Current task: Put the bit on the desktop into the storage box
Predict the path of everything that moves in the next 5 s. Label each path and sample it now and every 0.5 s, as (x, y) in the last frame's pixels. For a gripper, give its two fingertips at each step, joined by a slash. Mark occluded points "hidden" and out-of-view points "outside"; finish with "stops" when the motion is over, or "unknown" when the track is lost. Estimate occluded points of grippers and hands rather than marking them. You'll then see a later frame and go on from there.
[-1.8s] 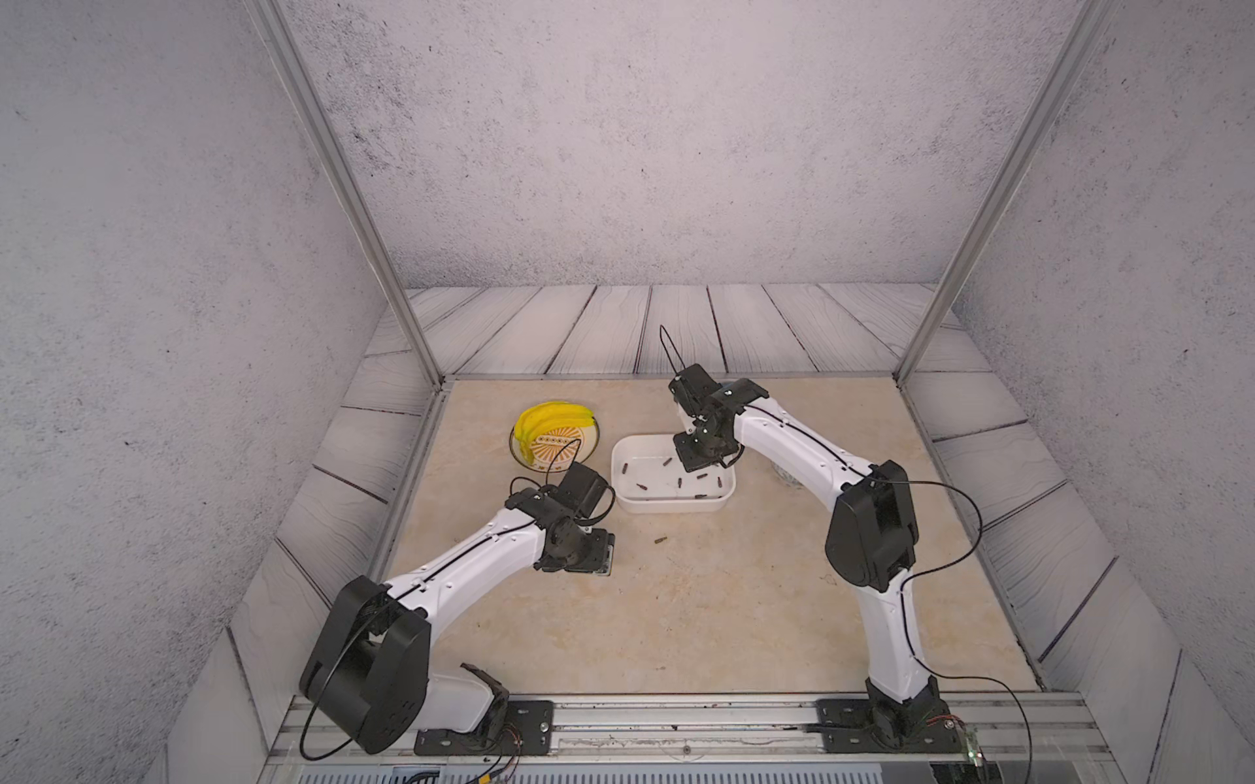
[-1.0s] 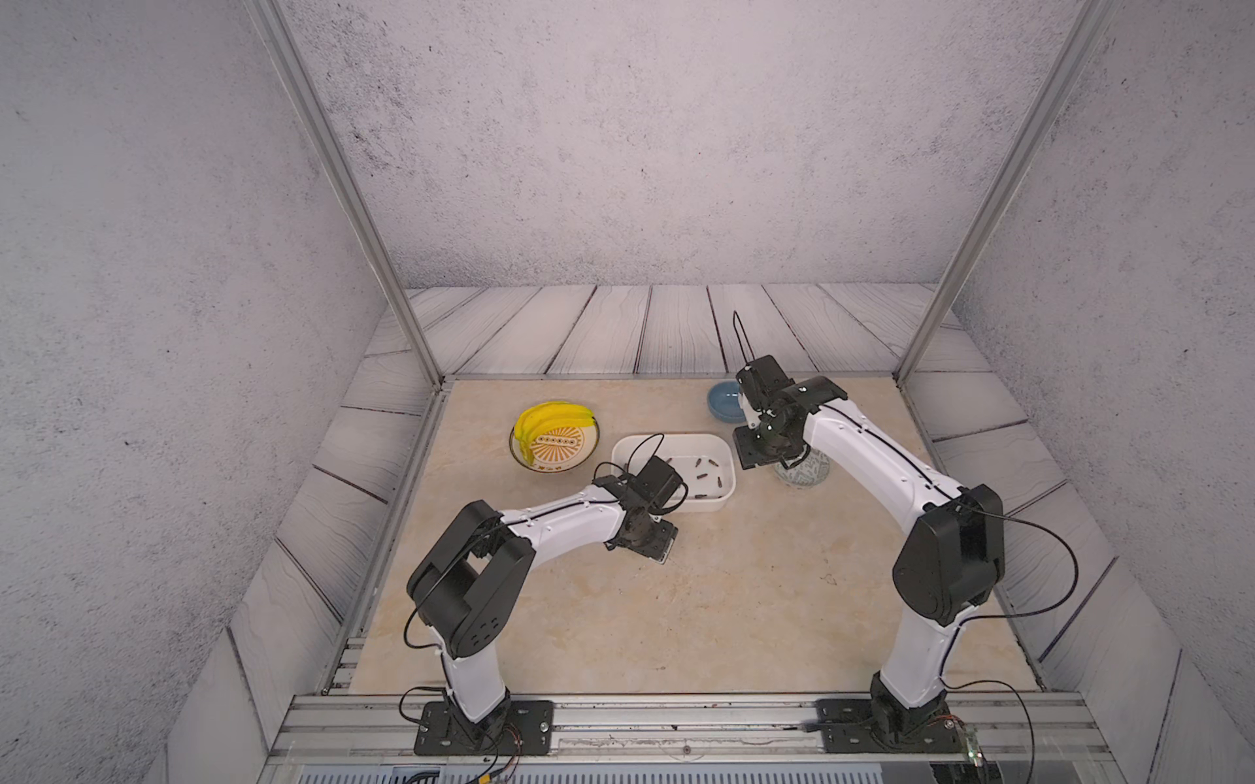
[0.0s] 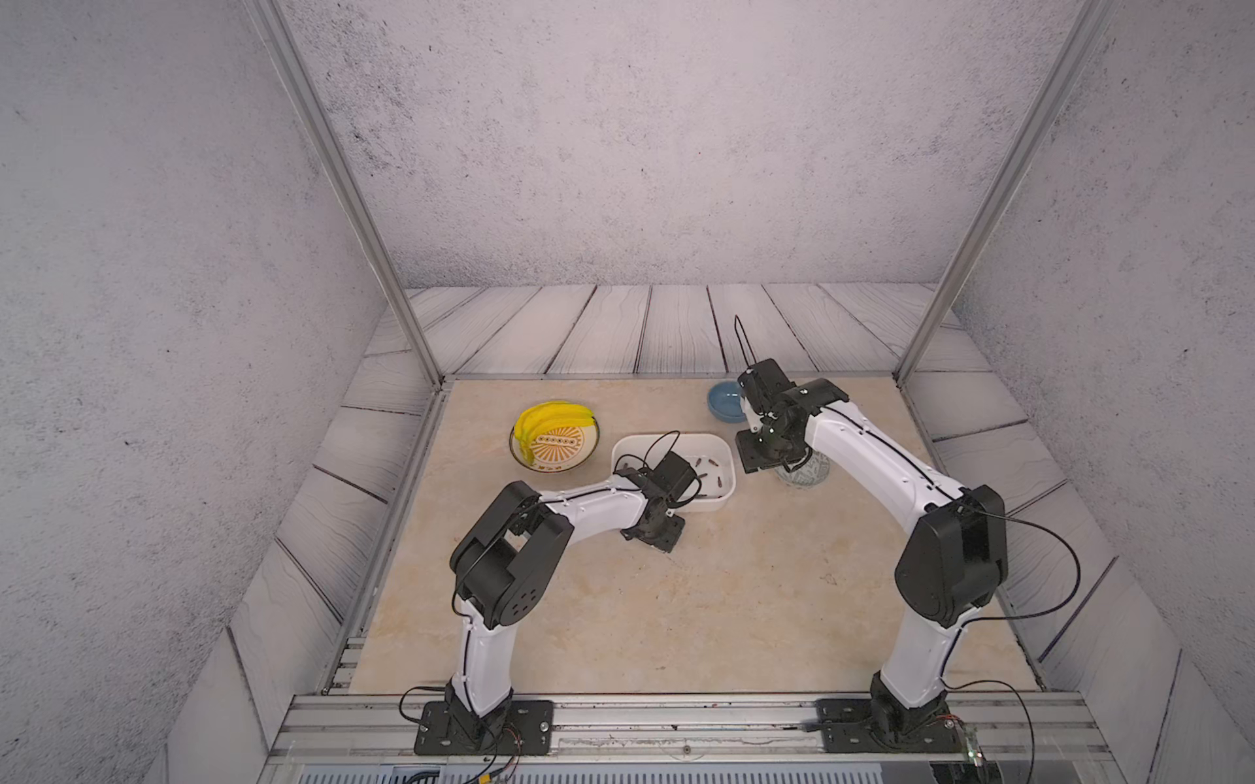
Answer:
robot's left gripper: (653, 534)/(666, 541) (659, 537)/(661, 538) (658, 541)/(660, 542) (656, 529)/(658, 530) (644, 543)/(655, 549) (644, 550)/(657, 557) (650, 549)/(655, 551) (651, 549)/(654, 550) (649, 546)/(651, 547) (663, 479)/(664, 479) (632, 540)/(662, 558)

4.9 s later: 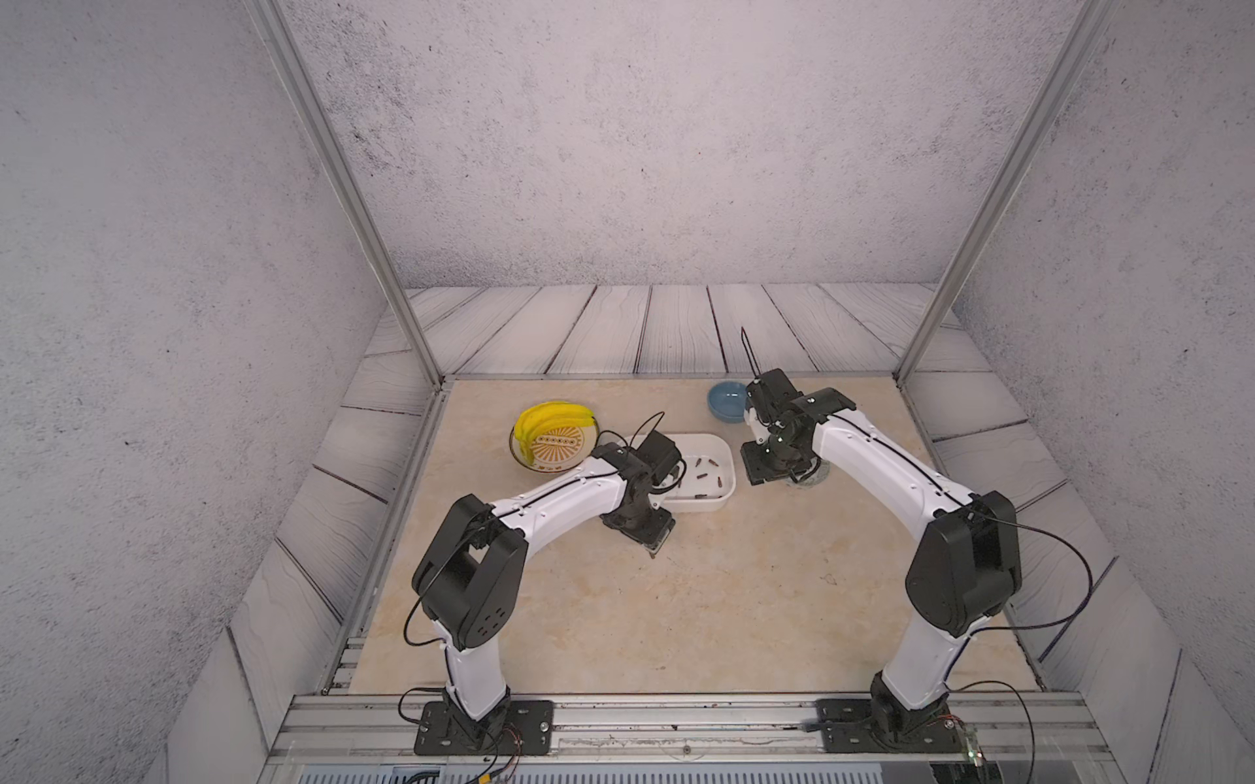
robot's left gripper: (631, 530)/(660, 546) (638, 553)/(664, 576) (644, 543)/(665, 567) (646, 543)/(665, 566) (648, 546)/(663, 564) (648, 548)/(660, 561) (650, 550)/(658, 559) (650, 550)/(658, 558) (631, 546)/(652, 566) (559, 509)/(603, 522) (483, 513)/(540, 503)
robot's right gripper: (749, 476)/(774, 471) (749, 476)/(773, 471) (749, 476)/(773, 471) (749, 476)/(773, 471) (749, 476)/(773, 471) (749, 476)/(773, 471) (749, 476)/(773, 471) (750, 475)/(773, 470) (748, 476)/(772, 471) (698, 525)/(721, 511) (637, 577)/(655, 559)

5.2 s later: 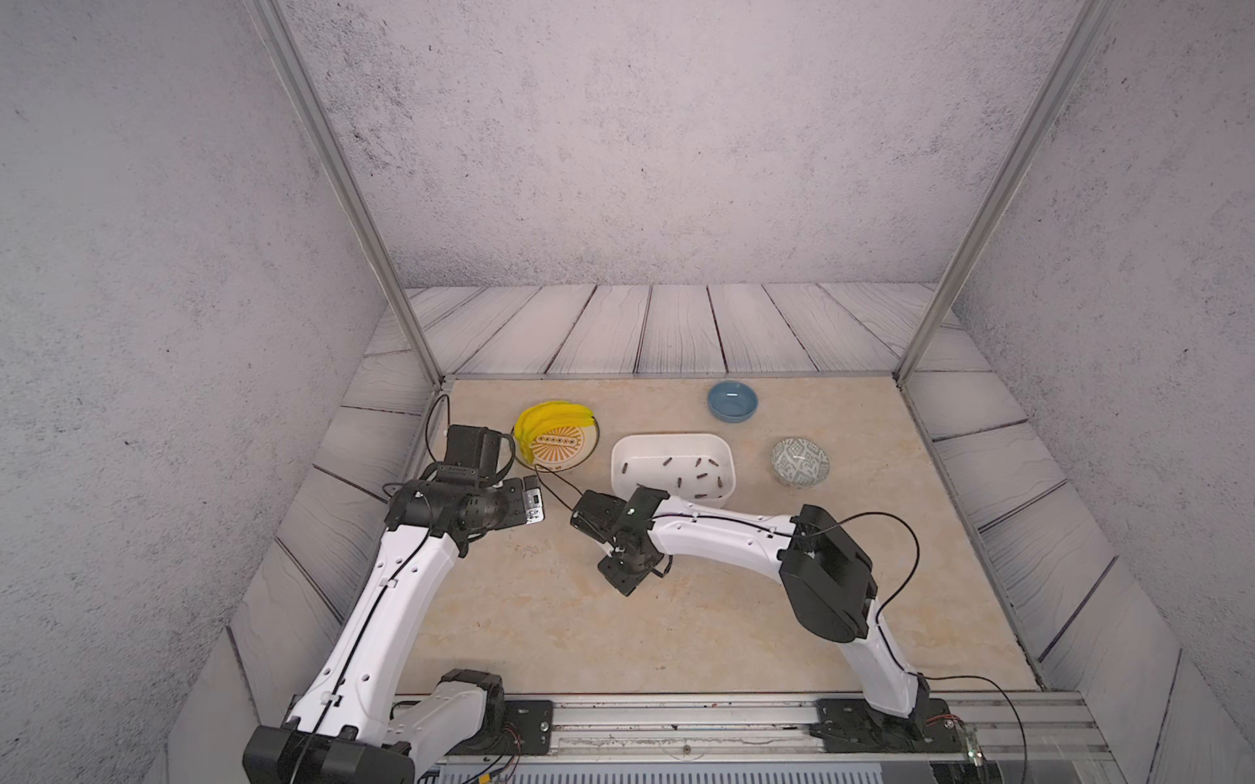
robot's left gripper: (480, 514)/(536, 501) (483, 522)/(538, 509) (485, 523)/(540, 510) (487, 523)/(541, 510) (488, 522)/(542, 510) (489, 523)/(542, 511) (494, 527)/(548, 515) (513, 534)/(562, 520) (477, 504)/(529, 493) (480, 488)/(529, 486) (477, 483)/(525, 479)
robot's right gripper: (620, 583)/(637, 565) (619, 590)/(634, 574) (618, 589)/(629, 578) (618, 590)/(626, 582) (621, 588)/(623, 586) (635, 570)/(636, 568) (673, 462)/(674, 461) (684, 484)/(701, 475) (736, 442)/(787, 427) (835, 502)/(891, 504) (836, 485)/(887, 493)

